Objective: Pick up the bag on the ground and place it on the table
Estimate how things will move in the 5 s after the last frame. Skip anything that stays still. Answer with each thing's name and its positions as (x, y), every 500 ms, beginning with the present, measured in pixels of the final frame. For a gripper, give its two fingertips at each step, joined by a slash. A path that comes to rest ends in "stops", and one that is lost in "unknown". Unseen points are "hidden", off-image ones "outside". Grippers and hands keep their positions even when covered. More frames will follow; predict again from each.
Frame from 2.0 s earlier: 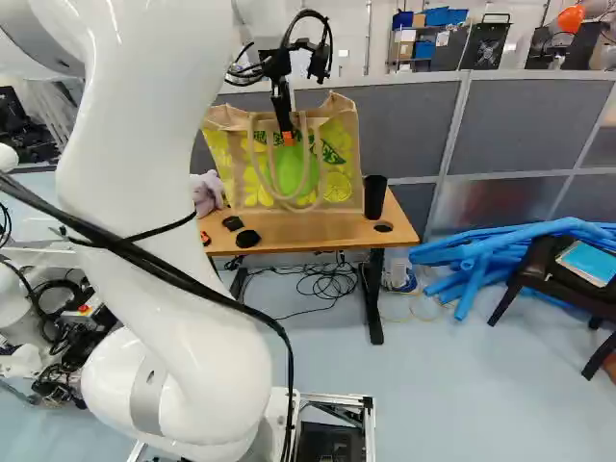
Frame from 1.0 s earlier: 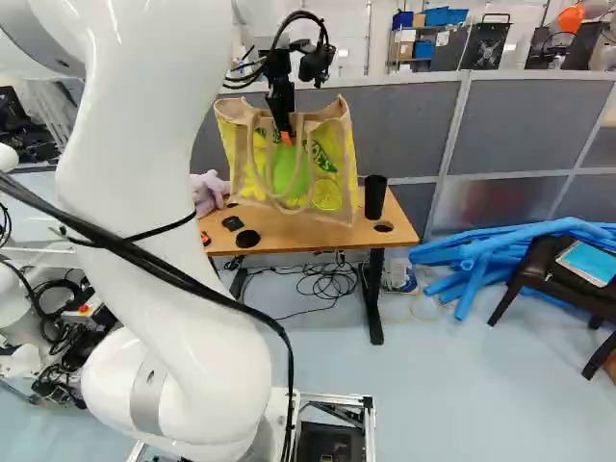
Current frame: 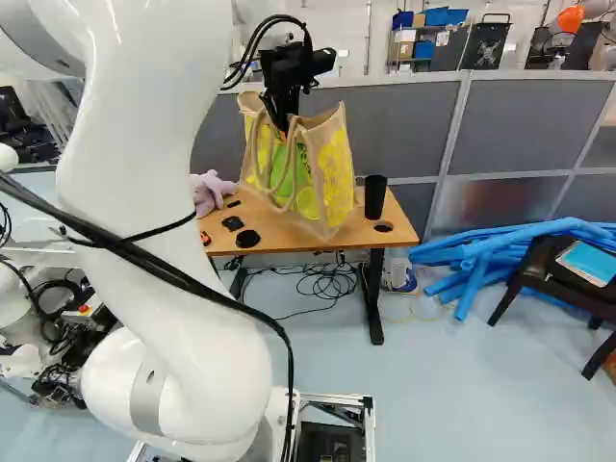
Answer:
jute tote bag with lemon print: (297, 166) (300, 167) (304, 168) (307, 178) (309, 187) (311, 191) stops
robot's right gripper: (286, 150)/(285, 151) (287, 150)/(286, 150) (292, 153)/(291, 154) (296, 163)/(295, 164) (298, 172)/(297, 172) (298, 178)/(297, 179) (298, 179)/(297, 179) (304, 176)/(292, 181) (311, 166)/(282, 178) (310, 155)/(281, 169) (309, 144)/(279, 159)

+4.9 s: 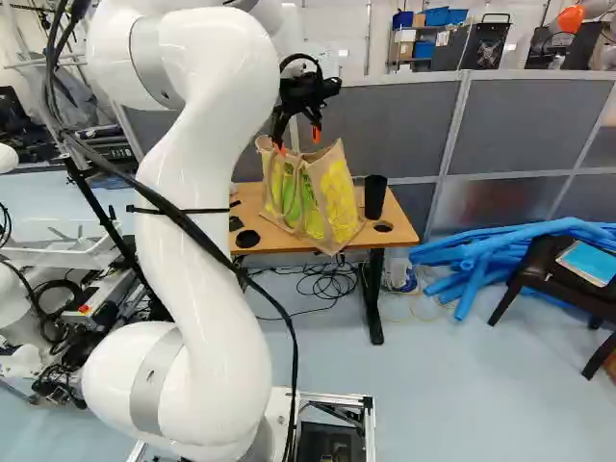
jute tote bag with lemon print: (311, 195) (311, 195) (310, 195) (310, 194) (309, 193) (311, 187) (313, 181) (314, 175) stops
robot's right gripper: (309, 147)/(279, 161) (308, 135)/(278, 150) (307, 123)/(276, 139) (306, 110)/(275, 128) (306, 110)/(275, 128) (306, 110)/(275, 128) (306, 110)/(275, 128) (306, 110)/(275, 128) (306, 110)/(275, 129) (305, 112)/(277, 133) (304, 117)/(281, 140)

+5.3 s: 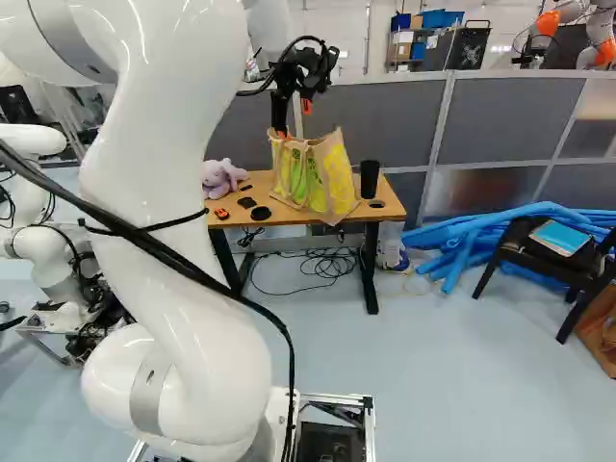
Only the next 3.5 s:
robot's right gripper: (302, 120)/(284, 147) (297, 129)/(290, 160) (291, 141)/(297, 174) (283, 158)/(303, 188) (275, 176)/(306, 200) (269, 194)/(307, 209) (265, 208)/(306, 215) (262, 217)/(305, 220)

